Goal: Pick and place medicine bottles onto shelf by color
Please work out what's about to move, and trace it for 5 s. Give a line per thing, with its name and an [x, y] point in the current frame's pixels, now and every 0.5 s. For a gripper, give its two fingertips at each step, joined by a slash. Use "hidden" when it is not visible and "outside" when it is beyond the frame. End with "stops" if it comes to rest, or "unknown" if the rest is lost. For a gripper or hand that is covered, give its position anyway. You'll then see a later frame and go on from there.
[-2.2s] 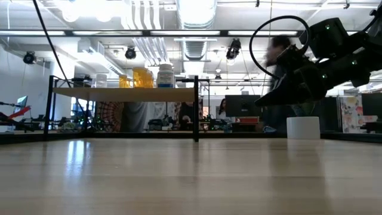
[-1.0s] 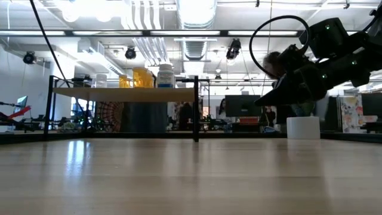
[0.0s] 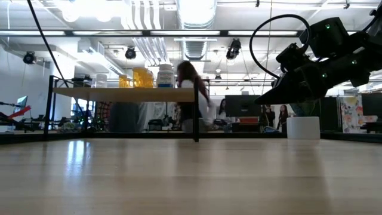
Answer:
amber pill bottle: hidden hidden [112, 52] [120, 60] [129, 70] [122, 70] [117, 78] [116, 80] stops
robot's left gripper: outside outside [74, 49]/[76, 41] [116, 48]/[117, 45] [125, 64]/[126, 62] [116, 65]/[118, 63] [111, 70]/[113, 68] [110, 74]/[112, 72] [109, 74]/[112, 73] [110, 70]/[112, 68] [130, 39]/[131, 36]

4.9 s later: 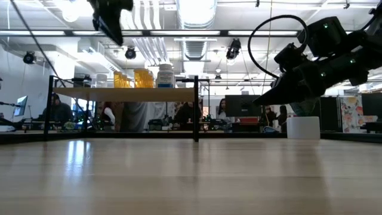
clear plastic bottle: hidden hidden hidden hidden hidden hidden hidden [199, 94] [154, 119] [149, 130] [150, 131]
robot's left gripper: [120, 47]/[121, 44] [151, 16]/[151, 13] [142, 33]/[141, 31] [151, 44]/[151, 43] [151, 37]/[150, 36] [150, 37]/[149, 36] [137, 41]/[136, 39] [119, 49]/[118, 48] [120, 61]/[118, 60] [120, 63]/[119, 61] [121, 72]/[119, 71]
robot's right gripper: [256, 103]/[256, 103] [276, 96]/[276, 96] outside outside outside outside outside [195, 84]/[195, 86] [151, 115]/[153, 115] [148, 118]/[152, 117] [171, 71]/[172, 70]

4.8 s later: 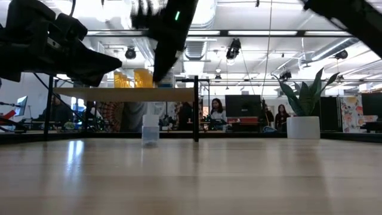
clear plastic bottle: [150, 131] [150, 131] [150, 131] [150, 131] [145, 120] [117, 87] [96, 76] [90, 76] [94, 79] stops
robot's left gripper: [119, 64]/[118, 62] [136, 74]/[135, 73] [150, 94]/[151, 91] [153, 118]/[156, 118] [153, 125]/[154, 126] [122, 83]/[125, 80] [89, 70]/[96, 69] [92, 74]/[98, 74] [96, 79]/[102, 79] [94, 79]/[103, 79] [93, 74]/[101, 74]
robot's right gripper: [159, 89]/[161, 87] [198, 78]/[198, 78] [235, 79]/[235, 79] [244, 86]/[244, 86] [244, 86]/[244, 86] [245, 87]/[245, 87] [246, 89]/[246, 89] [246, 85]/[246, 85] stops

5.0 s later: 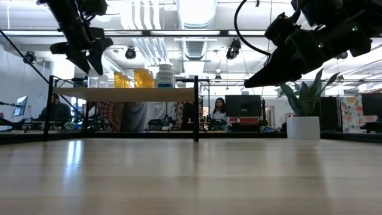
robot's left gripper: [93, 74]/[101, 74] [96, 59]/[104, 58] [94, 69]/[102, 71] [93, 73]/[101, 76] [92, 80]/[100, 82] [93, 81]/[98, 83] [104, 78]/[110, 79] [107, 80]/[112, 80] [108, 82]/[113, 82] [106, 81]/[114, 81] [107, 72]/[115, 72]

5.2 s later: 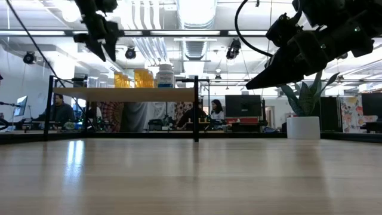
robot's left gripper: [106, 61]/[114, 61] [136, 42]/[137, 41] [157, 61]/[158, 60] [152, 71]/[153, 70] [153, 71]/[153, 71] [154, 72]/[154, 72] [159, 75]/[159, 75] [162, 72]/[162, 72] [161, 75]/[161, 75] [163, 62]/[163, 62] [165, 30]/[165, 30]
robot's right gripper: [249, 87]/[248, 87] [227, 71]/[227, 71] [226, 72]/[226, 72] [230, 72]/[230, 72] [230, 72]/[230, 72] [230, 72]/[230, 72] [230, 72]/[230, 72] [230, 73]/[230, 73] [230, 73]/[230, 73] [234, 72]/[233, 72] [259, 61]/[259, 61]

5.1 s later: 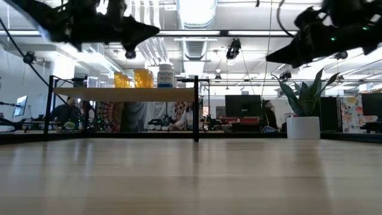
robot's left gripper: [160, 29]/[160, 29] [135, 44]/[135, 44] [122, 50]/[122, 50] [126, 70]/[126, 70] [121, 46]/[121, 46] [113, 39]/[113, 39] [112, 42]/[112, 42] [115, 48]/[115, 48] [116, 53]/[116, 53] [118, 60]/[118, 60] [120, 69]/[120, 69]
robot's right gripper: [264, 59]/[264, 59] [287, 67]/[287, 67] [289, 76]/[289, 76] [289, 82]/[289, 82] stops

